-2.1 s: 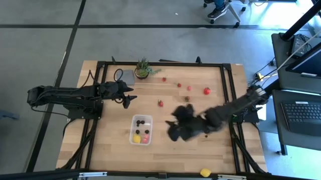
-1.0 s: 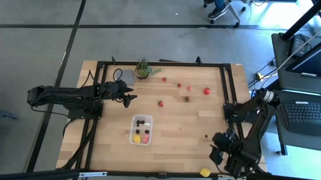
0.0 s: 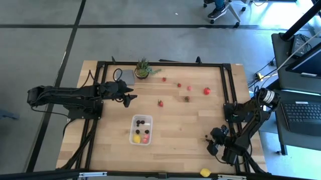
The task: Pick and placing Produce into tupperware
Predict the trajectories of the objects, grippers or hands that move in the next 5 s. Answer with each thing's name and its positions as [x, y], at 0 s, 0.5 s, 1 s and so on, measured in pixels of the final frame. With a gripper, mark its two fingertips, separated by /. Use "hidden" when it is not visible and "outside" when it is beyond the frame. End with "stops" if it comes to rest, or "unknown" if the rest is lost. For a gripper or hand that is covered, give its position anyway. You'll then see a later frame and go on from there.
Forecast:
dark berry: [206, 136] [206, 136] [206, 136] [206, 136] [206, 136] [198, 134] [179, 128] [160, 122] [143, 130] [138, 132] [139, 133]
robot's right gripper: [206, 140]/[210, 134] [204, 140]/[208, 134] [205, 139]/[208, 135] [205, 137]/[207, 135] [206, 136]/[207, 135] [206, 136]/[207, 135] [193, 135]/[194, 134] [158, 123]/[159, 122] [141, 131]/[141, 129] [139, 131]/[140, 127] [139, 129]/[141, 121]

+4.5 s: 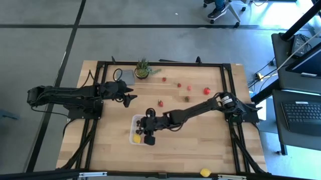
robot's right gripper: [139, 131]/[140, 127] [139, 129]/[141, 121] [169, 135]/[171, 126] [199, 165]/[201, 157] [209, 176]/[211, 167] [208, 179]/[211, 165] outside/[212, 169] outside/[208, 166] [207, 179]/[206, 168] [206, 176]/[205, 168] [203, 169]/[203, 162]

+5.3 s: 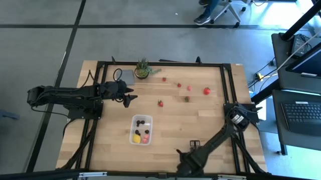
yellow lemon: hidden hidden hidden [140, 127] [142, 126] [146, 125] stops
robot's right gripper: [197, 163]/[196, 155] [174, 143]/[174, 136] [139, 128]/[140, 121] [139, 131]/[139, 124] [140, 132]/[141, 123] [143, 116]/[147, 108] [156, 99]/[163, 92] [158, 104]/[163, 97] [159, 109]/[163, 103] [160, 107]/[162, 104] [152, 103]/[155, 100]

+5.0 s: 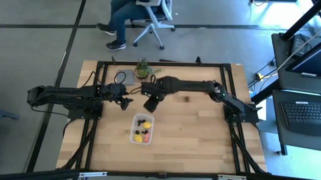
robot's right gripper: [152, 103]/[155, 100] [143, 127]/[144, 123] [143, 131]/[147, 123] [150, 116]/[155, 107] [166, 101]/[172, 92] [187, 100]/[190, 94] [192, 104]/[194, 99] [193, 104]/[195, 99] [192, 107]/[195, 99] [193, 106]/[193, 97] [189, 103]/[186, 95]

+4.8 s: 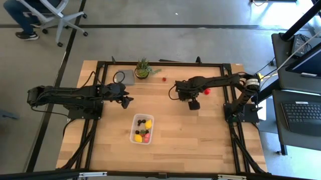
strawberry with green top: hidden hidden hidden hidden [207, 104] [206, 108] [206, 111] stops
robot's right gripper: [190, 103]/[189, 95] [188, 104]/[185, 96] [188, 105]/[186, 99] [188, 102]/[188, 100] [189, 101]/[189, 101] [207, 101]/[208, 100] [211, 101]/[212, 100] [212, 101]/[212, 100] [210, 104]/[213, 98] [207, 104]/[212, 97] [201, 100]/[205, 93]

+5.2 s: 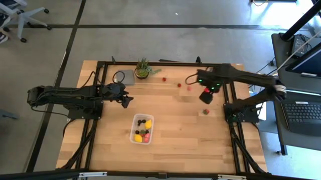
robot's right gripper: [207, 98]/[212, 91] [211, 98]/[219, 93] [208, 114]/[210, 106] [209, 116]/[210, 108] [206, 115]/[208, 107] [205, 116]/[207, 108] [205, 117]/[207, 109] [206, 115]/[207, 111] [203, 115]/[204, 111] [169, 110]/[170, 106] [144, 122]/[143, 118]

